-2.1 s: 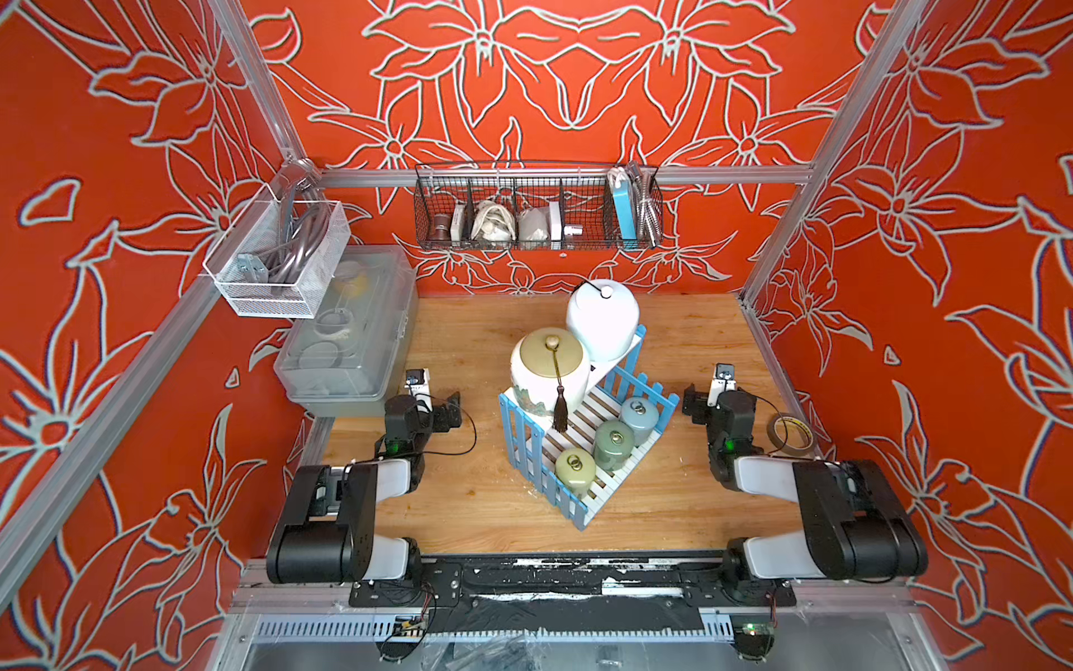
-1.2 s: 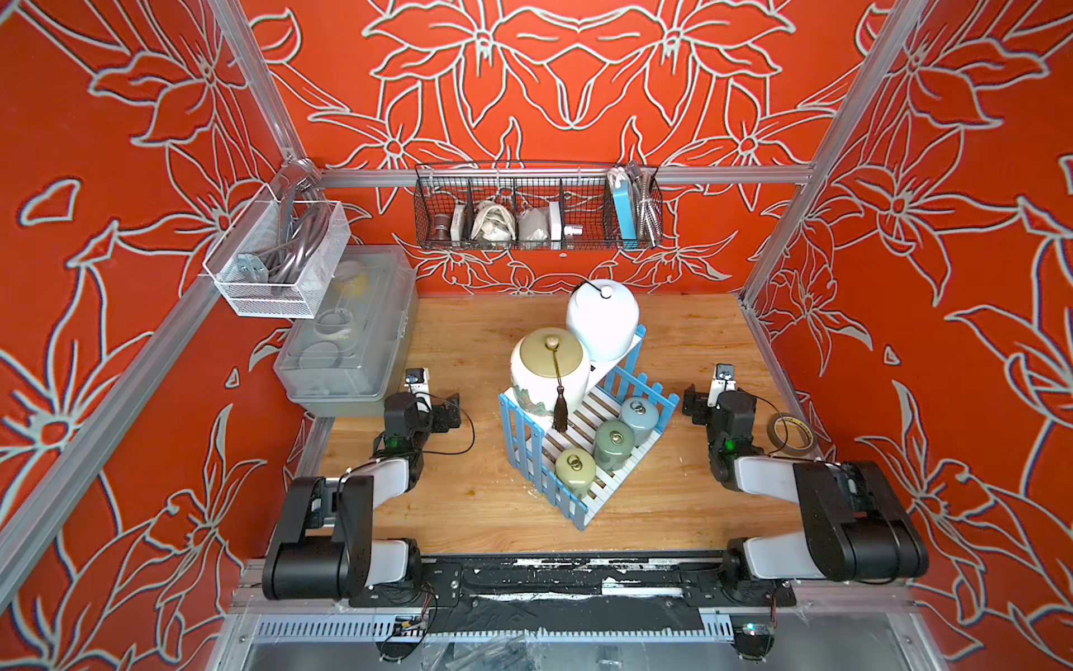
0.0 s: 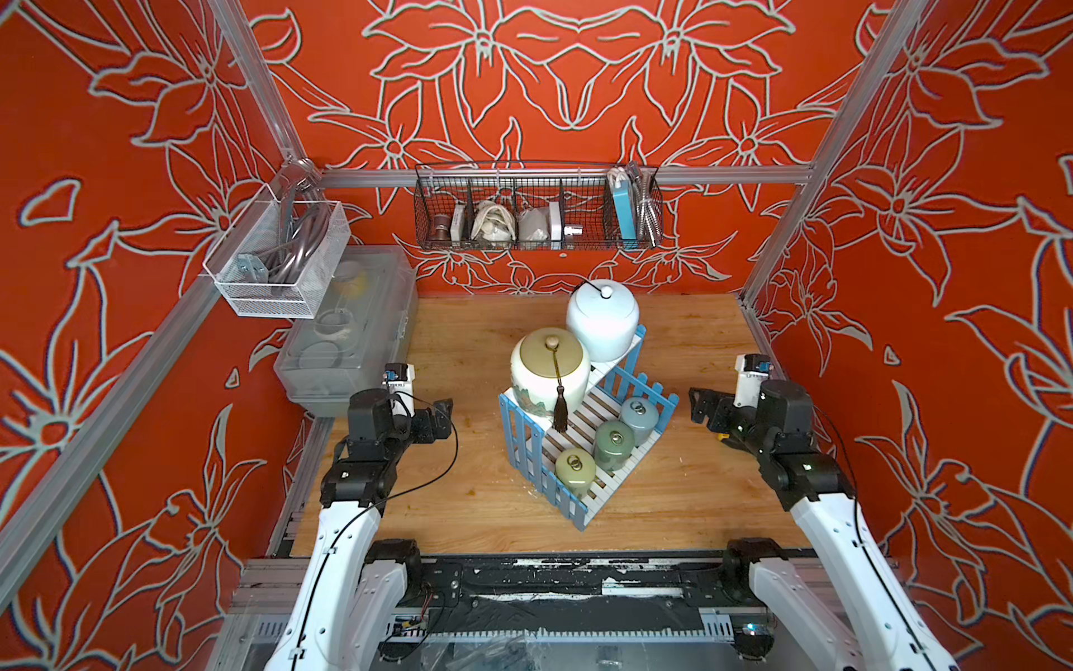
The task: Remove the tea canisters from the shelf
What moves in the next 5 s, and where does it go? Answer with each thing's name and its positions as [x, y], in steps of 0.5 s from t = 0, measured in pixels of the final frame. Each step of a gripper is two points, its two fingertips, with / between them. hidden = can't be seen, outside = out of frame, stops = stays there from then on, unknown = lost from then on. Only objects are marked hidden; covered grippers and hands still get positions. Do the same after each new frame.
blue and white shelf: [588, 428] [588, 428] [588, 428] [588, 428] [587, 427] [589, 423] [591, 408] [589, 379] [587, 355] [581, 342] [580, 337]
large white canister: [602, 320] [602, 320] [602, 320] [602, 320] [605, 320] [615, 317] [624, 308] [625, 291] [624, 275] [618, 264] [617, 258]
cream canister with tassel: [550, 371] [550, 371] [550, 371] [550, 371] [550, 368] [553, 358] [555, 337] [554, 307] [554, 283] [551, 270] [548, 265]
small yellow canister: [575, 471] [575, 471] [575, 471] [575, 471] [574, 470] [570, 464] [562, 444] [550, 414] [544, 388] [541, 374] [540, 369]
small green canister: [612, 445] [612, 445] [612, 445] [612, 445] [613, 445] [614, 445] [609, 436] [597, 415] [589, 395] [585, 382] [583, 377]
small blue canister: [637, 421] [637, 421] [637, 421] [637, 421] [639, 422] [644, 426] [644, 424] [633, 411] [625, 397] [619, 384] [618, 379]
robot's right gripper: [692, 391]/[734, 397] [666, 396]/[703, 393] [645, 390]/[678, 386] [641, 393]/[664, 390] [646, 392]/[661, 389] [656, 398]/[669, 396] [661, 401]/[672, 402] [652, 391]/[661, 392] [645, 373]/[653, 375] [637, 361]/[645, 362] [638, 357]/[645, 358]

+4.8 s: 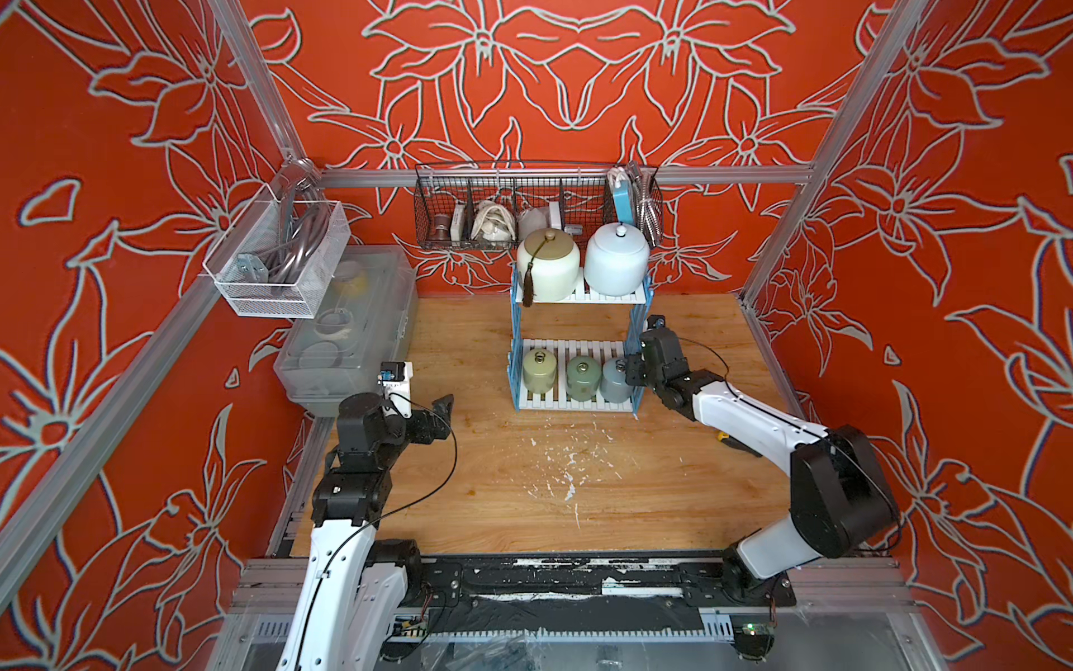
large white canister: [617, 258] [617, 258] [617, 258] [617, 258] [617, 258] [617, 258] [617, 258] [615, 258] [615, 260] [616, 271] [622, 287]
robot's left gripper: [407, 394]/[452, 397] [417, 395]/[460, 401] [435, 389]/[474, 405] [453, 391]/[488, 413] [440, 371]/[480, 391] stops
robot's right gripper: [637, 359]/[644, 359] [636, 355]/[648, 355] [651, 321]/[684, 320] [649, 303]/[697, 291] [632, 252]/[680, 238] [609, 225]/[646, 215] [607, 229]/[629, 223] [613, 226]/[621, 224] [613, 226]/[621, 223] [616, 234]/[624, 232] [617, 252]/[625, 250]

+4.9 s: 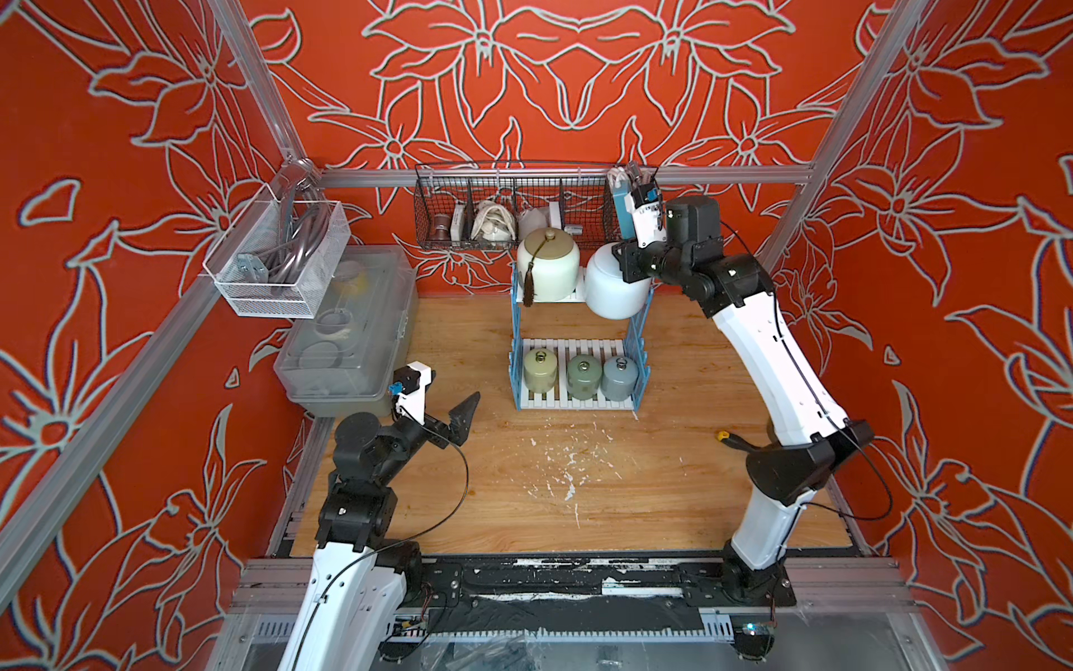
large white canister: [617, 282] [640, 313] [663, 359] [686, 404] [692, 440] [697, 465] stops
robot's right gripper: [615, 248]/[623, 246] [641, 276]/[650, 273] [681, 311]/[690, 308] [691, 374]/[700, 372] [700, 426]/[709, 424] [702, 442]/[711, 441] [701, 440]/[710, 441] [704, 439]/[720, 441] [703, 430]/[732, 434] [703, 418]/[752, 422] [710, 419]/[765, 412]

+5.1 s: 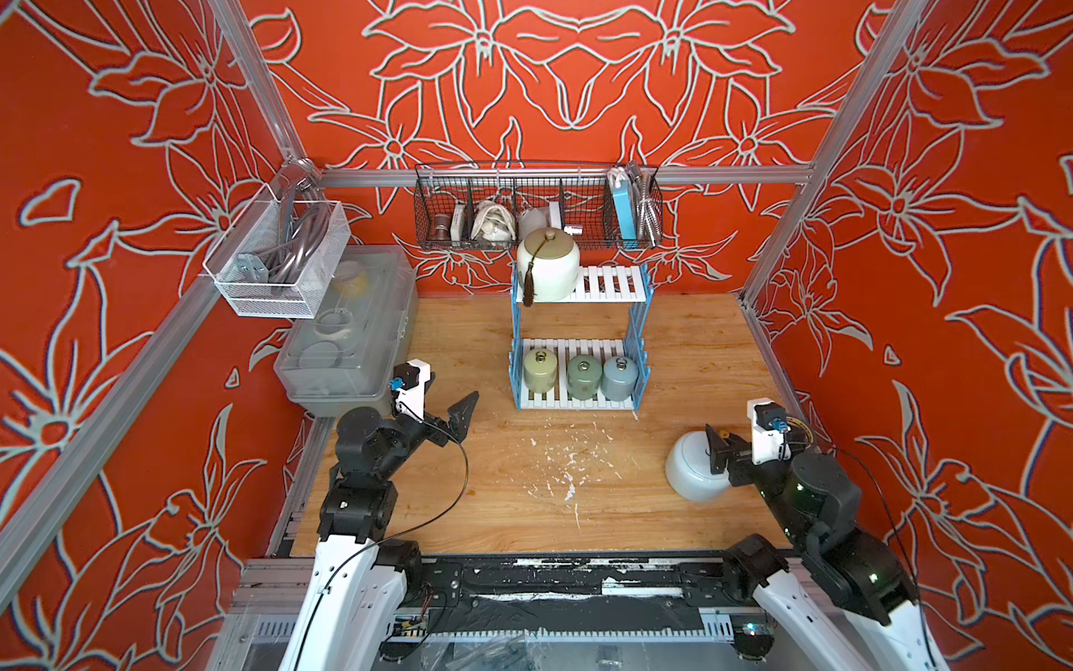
cream canister with tassel: [548, 265] [548, 265] [548, 265] [548, 265] [548, 265] [548, 265] [548, 265] [549, 265] [553, 265] [559, 268] [568, 287]
robot's left gripper: [436, 375]/[477, 394] [439, 360]/[480, 379] [451, 312]/[492, 332] [488, 259]/[526, 281] [518, 226]/[556, 246] [529, 220]/[561, 237] [538, 220]/[558, 232] [550, 225]/[556, 229] [552, 225]/[558, 228] [565, 227]/[571, 231] [568, 241]/[574, 247]

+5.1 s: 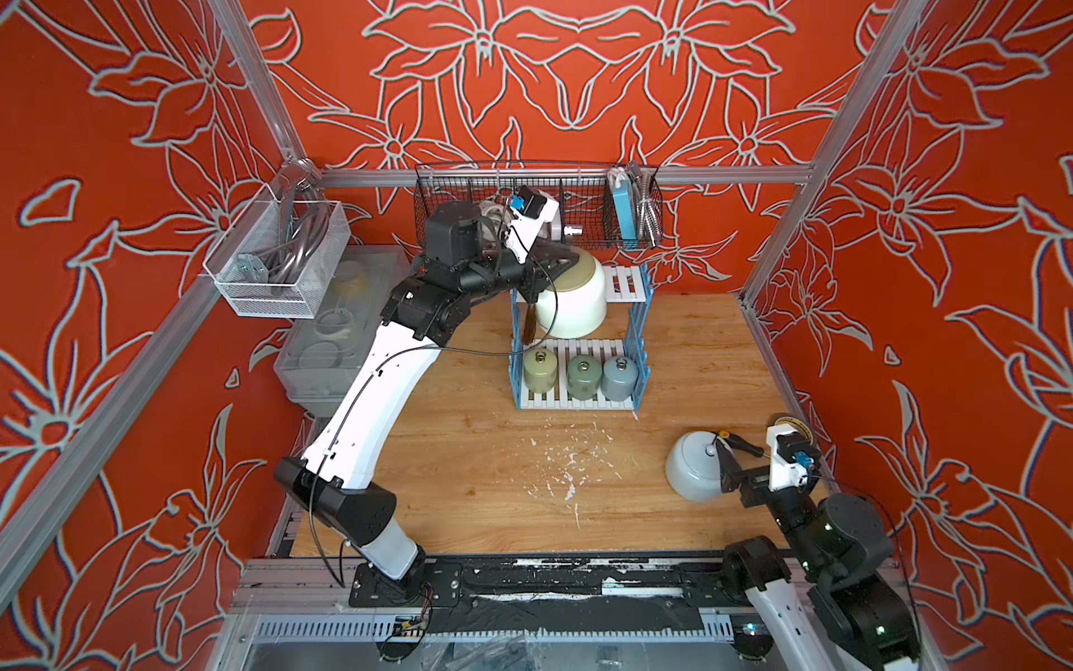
cream canister with tassel: [570, 294] [588, 366] [588, 404] [608, 432] [621, 455] [627, 466] stops
robot's left gripper: [570, 250]/[576, 256] [596, 325]/[599, 333] [600, 370]/[602, 377] [620, 402]/[621, 409] [636, 432]/[637, 439] [642, 446]/[642, 453] [643, 450]/[643, 458] [647, 435]/[648, 469] [638, 425]/[641, 472] [613, 426]/[621, 473] [559, 396]/[580, 437]

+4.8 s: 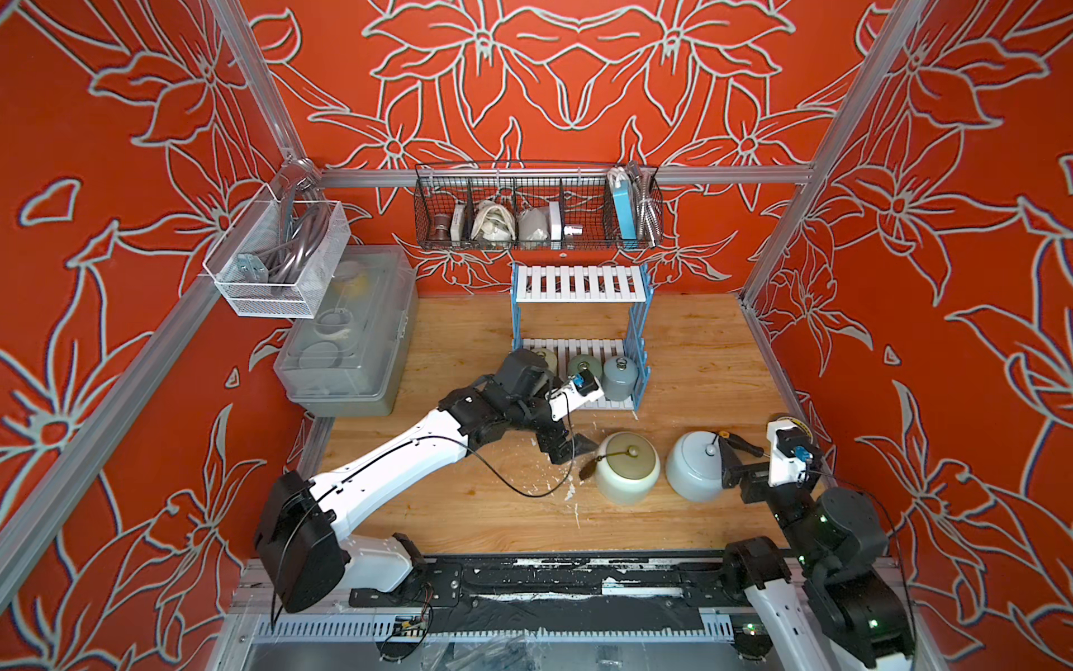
robot's left gripper: [579, 403]/[596, 447] [520, 385]/[549, 420] [468, 382]/[505, 406] [452, 392]/[490, 410] [442, 391]/[481, 407] stops
robot's right gripper: [720, 437]/[775, 428] [709, 427]/[761, 416] [684, 401]/[729, 385] [627, 396]/[661, 371] [590, 383]/[618, 353] [570, 385]/[595, 356] [562, 384]/[585, 355] [566, 378]/[590, 349] [568, 386]/[591, 360] stops

